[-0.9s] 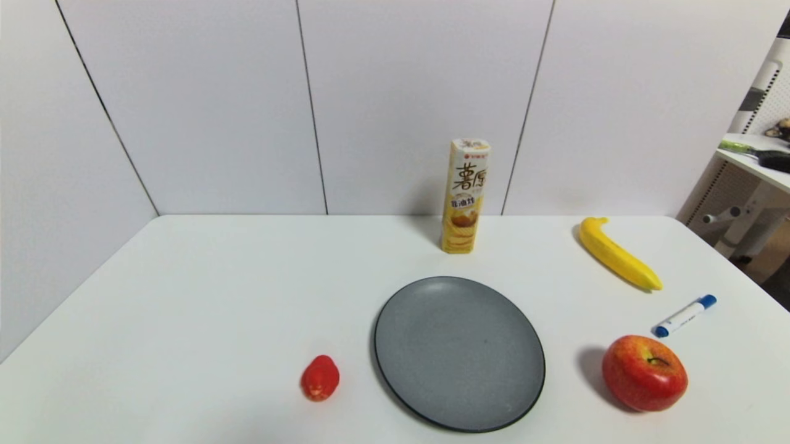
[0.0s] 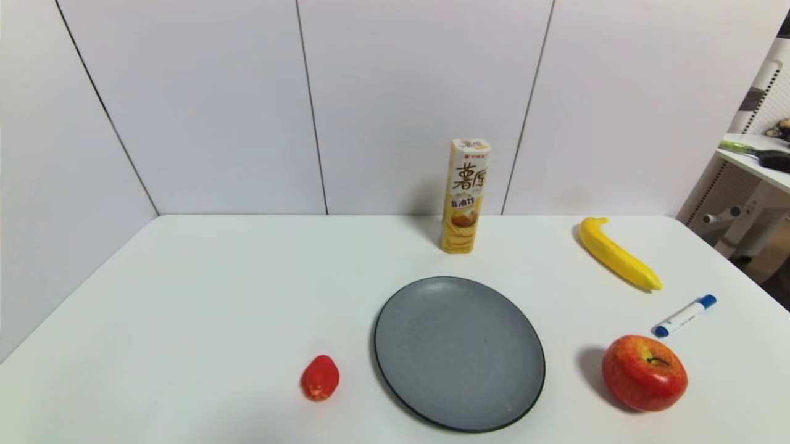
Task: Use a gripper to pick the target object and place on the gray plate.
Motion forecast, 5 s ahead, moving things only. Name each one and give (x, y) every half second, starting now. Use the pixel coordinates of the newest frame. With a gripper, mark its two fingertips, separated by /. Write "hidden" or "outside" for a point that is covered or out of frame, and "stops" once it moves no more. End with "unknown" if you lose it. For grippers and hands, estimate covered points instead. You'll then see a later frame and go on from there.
robot's right gripper: outside outside (765, 81)/outside (526, 103)/(575, 96) (475, 152)/(530, 144) (459, 178)/(518, 182) (438, 173)/(491, 175) (440, 174)/(491, 170) (439, 177)/(489, 170) (439, 171)/(488, 165) (450, 168)/(483, 164)

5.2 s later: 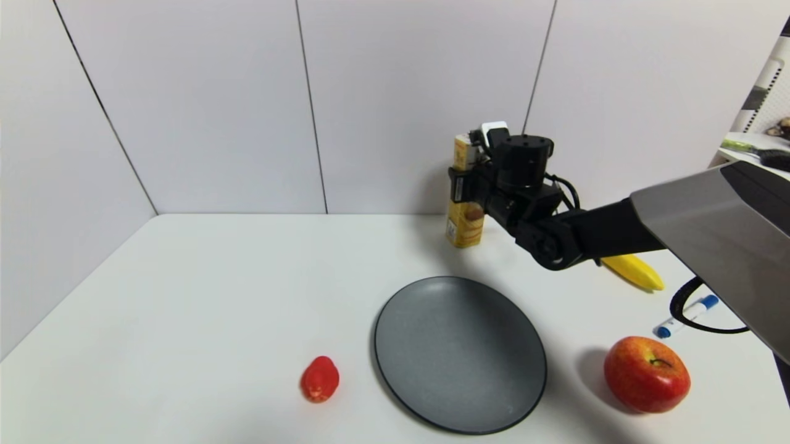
yellow potato chip box: (469, 190) (469, 170) (479, 211) (490, 255) (478, 260) (471, 284) (472, 292) stops
robot's right gripper: (453, 169)/(478, 165) (453, 148)/(478, 144) (454, 162)/(478, 152) (463, 248)/(481, 227) (448, 239)/(467, 219) (436, 264)/(463, 236) (448, 250)/(482, 216) (532, 256)/(557, 198) (645, 249)/(664, 201) (752, 343)/outside outside

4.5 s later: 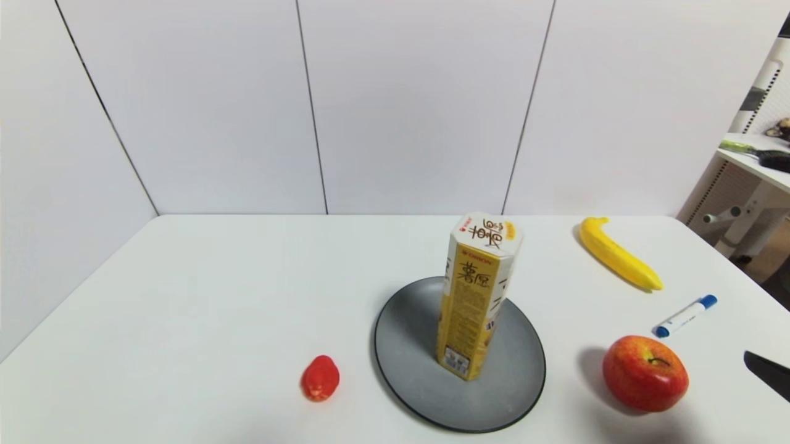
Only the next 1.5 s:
robot's right gripper: (756, 352)/outside outside outside outside

